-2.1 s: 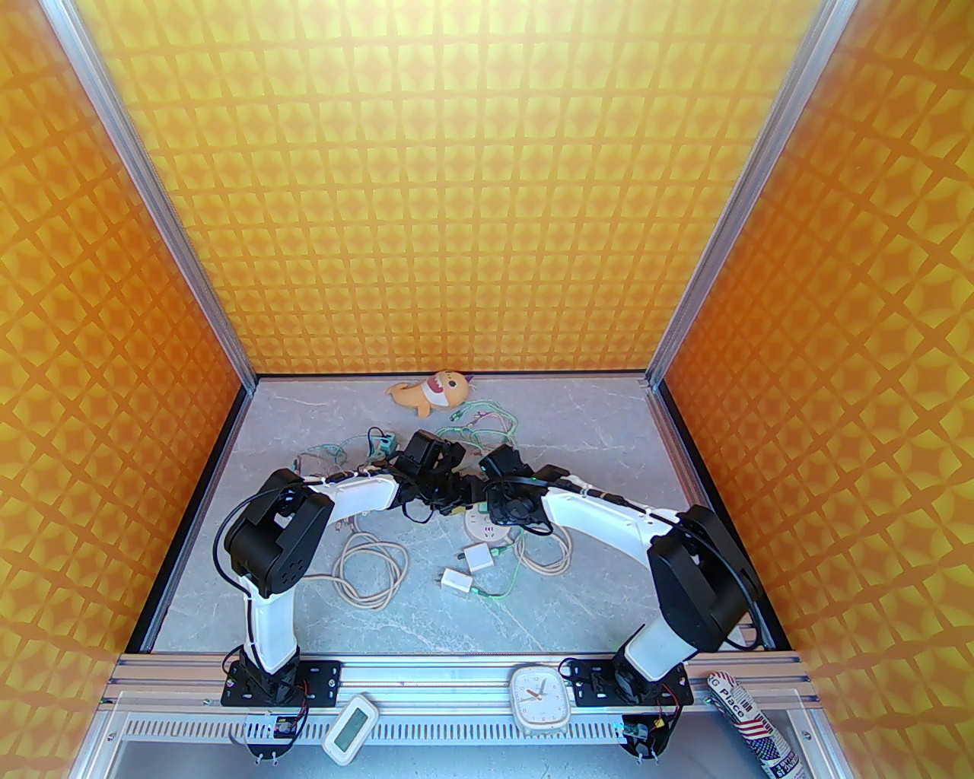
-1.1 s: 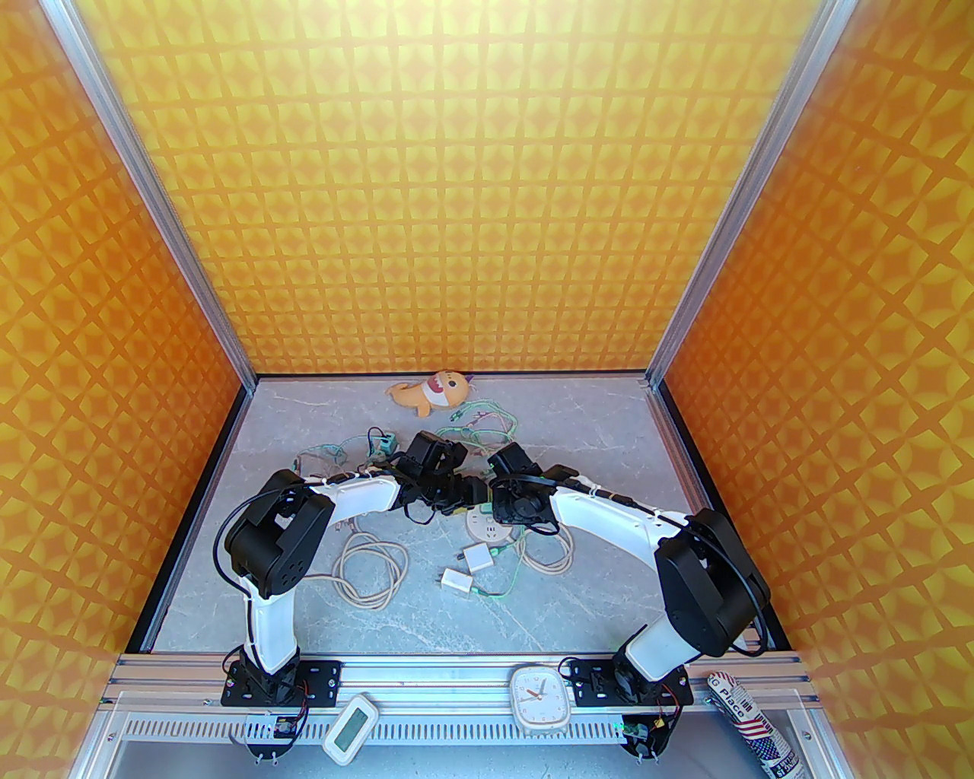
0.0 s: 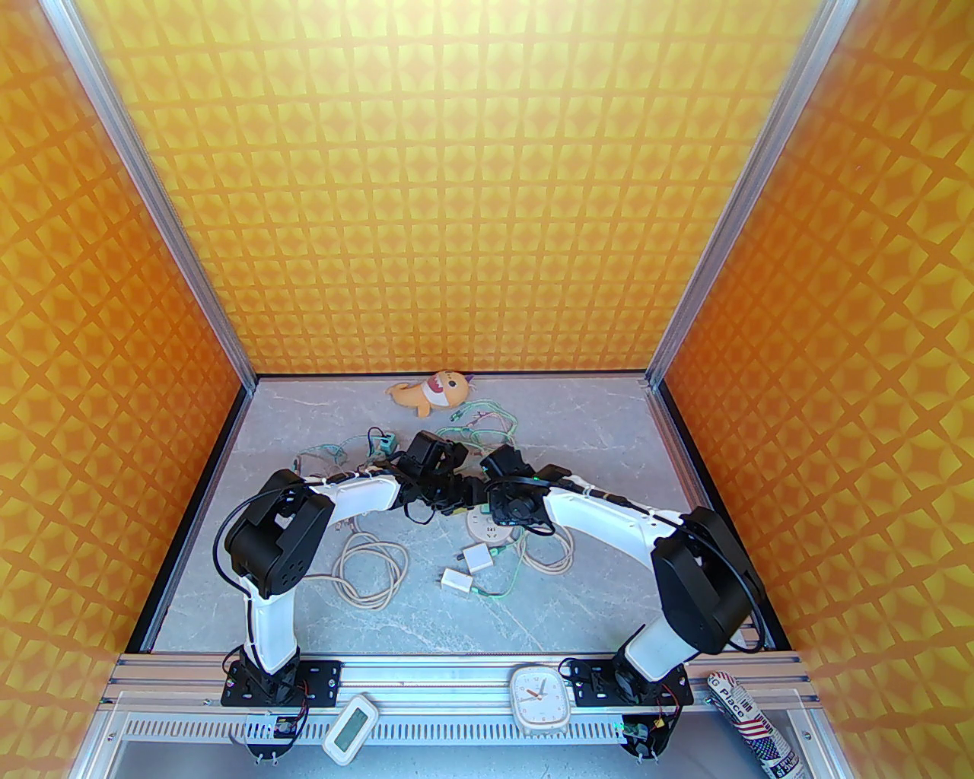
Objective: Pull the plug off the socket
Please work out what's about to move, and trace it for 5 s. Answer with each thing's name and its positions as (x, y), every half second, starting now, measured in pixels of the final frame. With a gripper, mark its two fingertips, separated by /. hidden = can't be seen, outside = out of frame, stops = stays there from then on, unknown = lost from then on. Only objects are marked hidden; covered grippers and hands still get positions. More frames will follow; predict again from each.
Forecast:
right gripper: (499, 523)/(501, 508) (507, 525)/(508, 510) (496, 525)/(498, 510) (499, 525)/(501, 510) (501, 525)/(502, 510) (502, 525)/(503, 510) (506, 525)/(507, 510) (505, 526)/(507, 511) (509, 522)/(510, 507) (517, 516)/(519, 501) (549, 501)/(554, 485)

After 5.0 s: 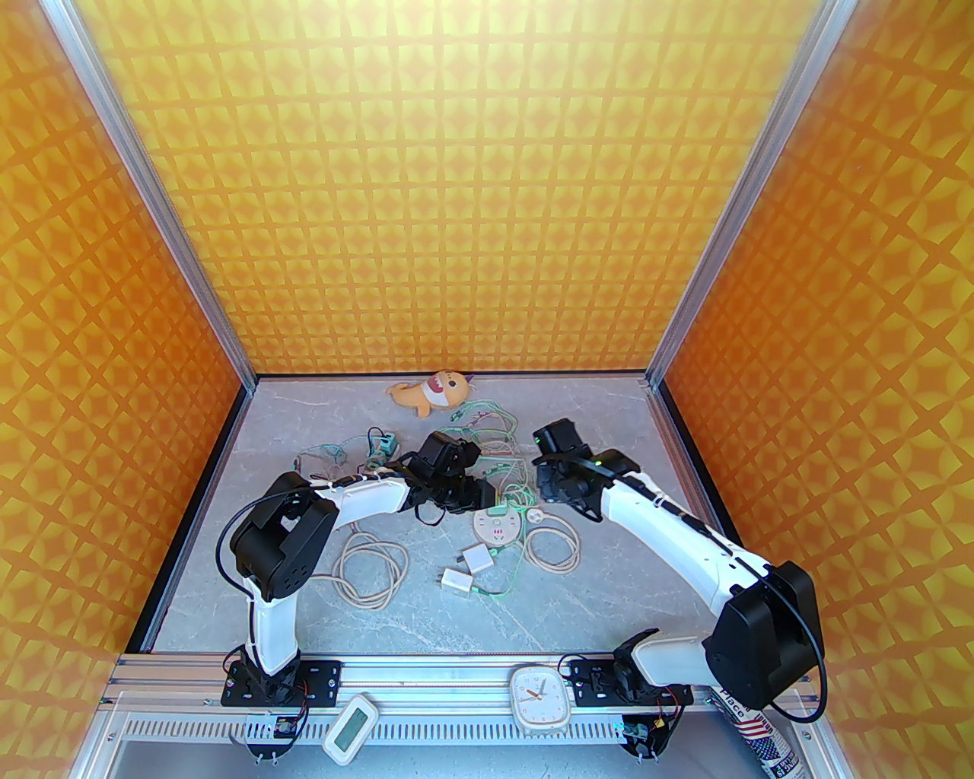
left gripper: (475, 511)/(484, 496) (469, 513)/(477, 497) (463, 514)/(470, 498) (449, 519)/(453, 498) (454, 510)/(460, 491) (460, 512)/(471, 494) (472, 514)/(486, 497) stops
right gripper: (549, 501)/(554, 485) (571, 504)/(581, 492) (592, 508)/(609, 499) (581, 508)/(609, 499) (556, 505)/(566, 488) (548, 515)/(552, 493) (548, 518)/(552, 497) (545, 518)/(550, 497) (533, 526)/(538, 506) (518, 532)/(519, 512) (506, 530)/(503, 511)

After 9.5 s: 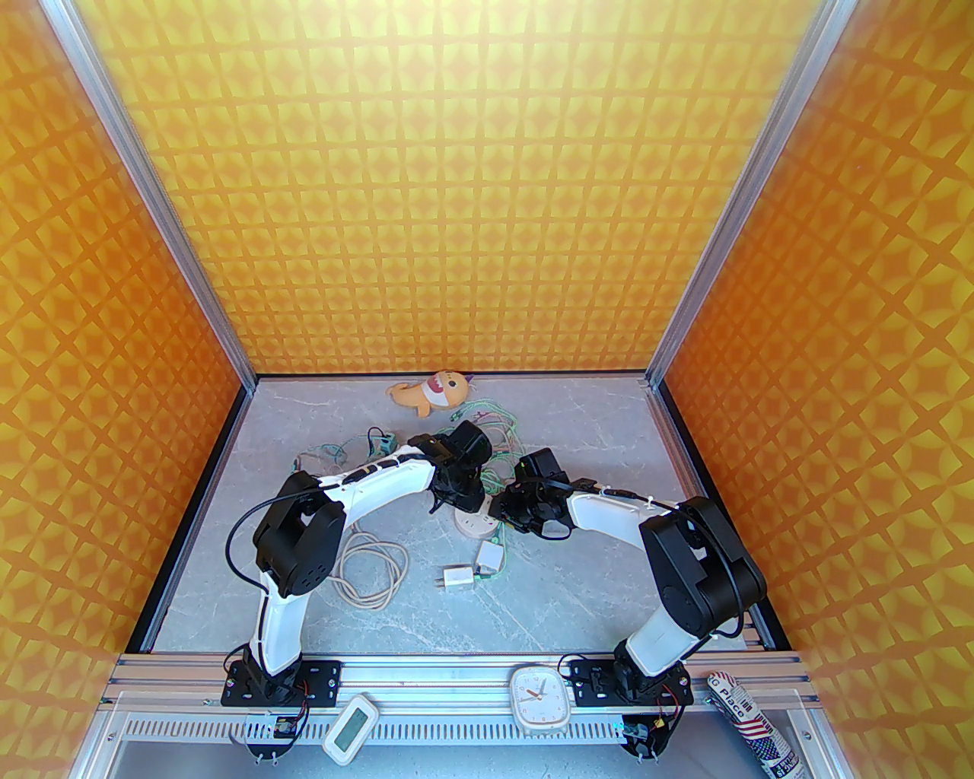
left gripper: (464, 501)/(482, 493) (463, 500)/(482, 494) (463, 499)/(481, 496) (439, 518)/(456, 522) (427, 529)/(445, 539) (428, 526)/(446, 535) (405, 508)/(415, 501) (382, 492)/(388, 474) (364, 485)/(383, 478) (364, 477)/(385, 481) (376, 477)/(396, 480)
right gripper: (498, 522)/(496, 505) (508, 519)/(508, 501) (517, 516)/(519, 498) (546, 520)/(551, 501) (562, 522)/(569, 504) (553, 520)/(561, 502) (527, 505)/(532, 487) (501, 489)/(506, 471) (484, 473)/(488, 455) (478, 473)/(481, 455) (467, 470)/(470, 452)

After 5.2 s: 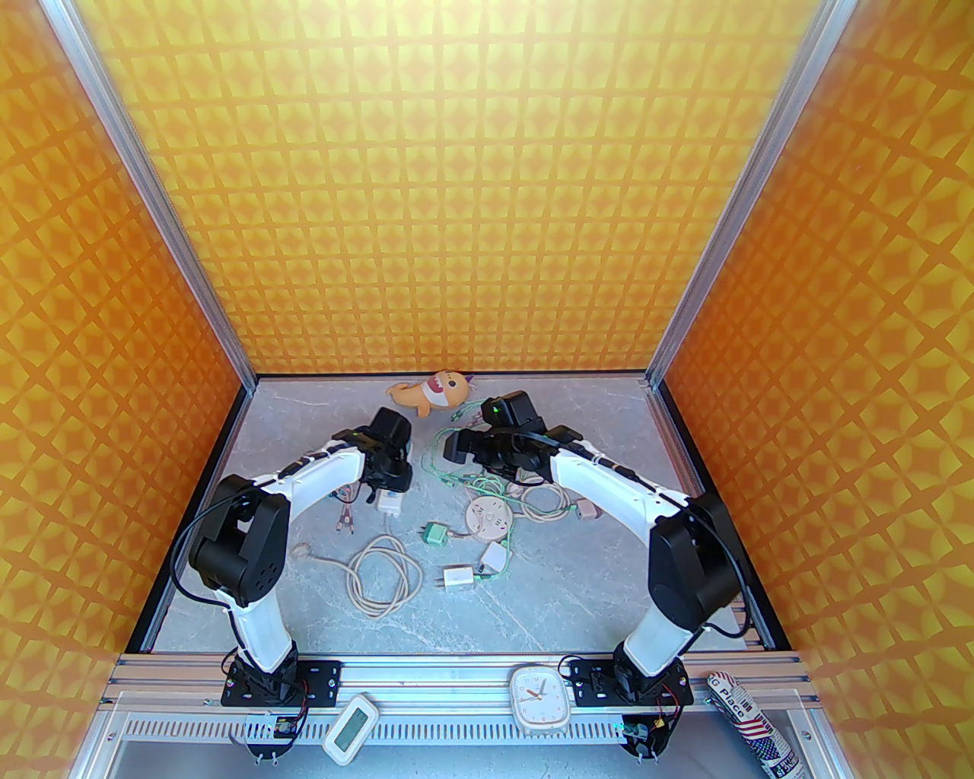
left gripper: (385, 478)/(405, 481) (399, 481)/(419, 484) (399, 479)/(419, 482) (397, 481)/(416, 484) (394, 483)/(414, 487) (393, 484)/(412, 489) (393, 484)/(413, 489) (394, 485)/(414, 490) (393, 484)/(413, 489) (391, 482)/(411, 485) (362, 476)/(382, 479)
right gripper: (461, 469)/(464, 450) (449, 467)/(452, 449) (444, 469)/(447, 450) (437, 471)/(438, 453) (430, 473)/(429, 456) (424, 475)/(422, 458) stops

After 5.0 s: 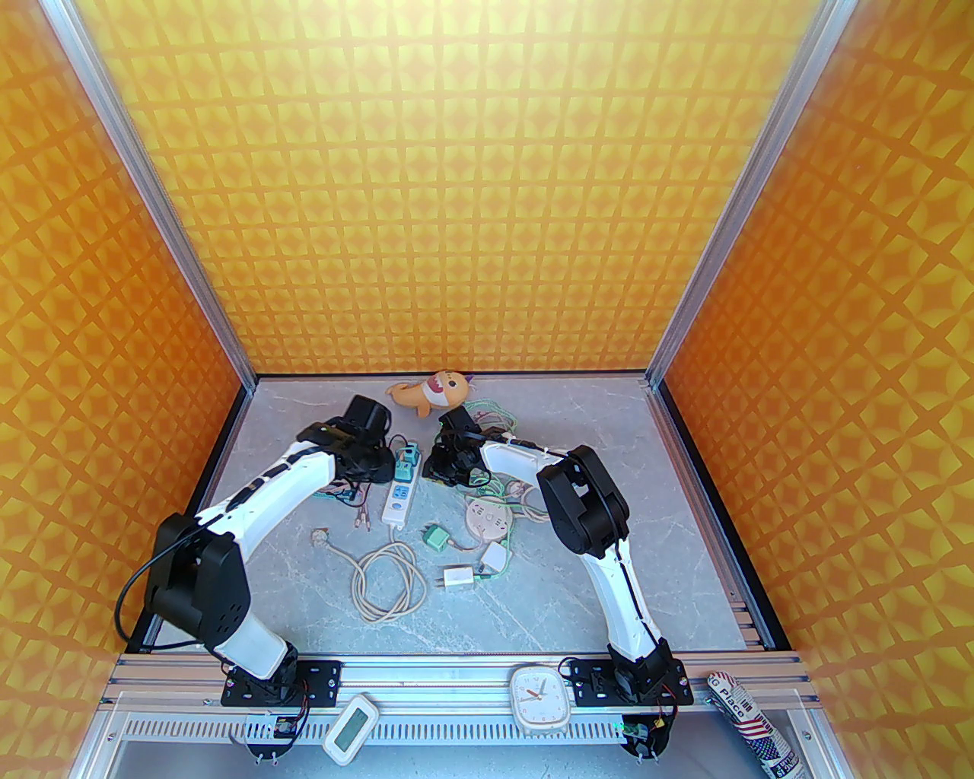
left gripper: (362, 476)/(382, 479) (324, 479)/(344, 481) (311, 489)/(331, 491) (297, 498)/(318, 501) (290, 499)/(315, 502) (332, 490)/(357, 490) (380, 490)/(404, 486) (390, 479)/(416, 479) (394, 470)/(417, 471) stops
right gripper: (423, 475)/(423, 463) (422, 475)/(422, 461) (426, 468)/(427, 453) (431, 462)/(433, 445) (434, 458)/(437, 440) (440, 463)/(443, 445) (454, 466)/(457, 448) (458, 467)/(461, 449) (451, 470)/(454, 451) (432, 479)/(431, 459) (419, 490)/(417, 470)

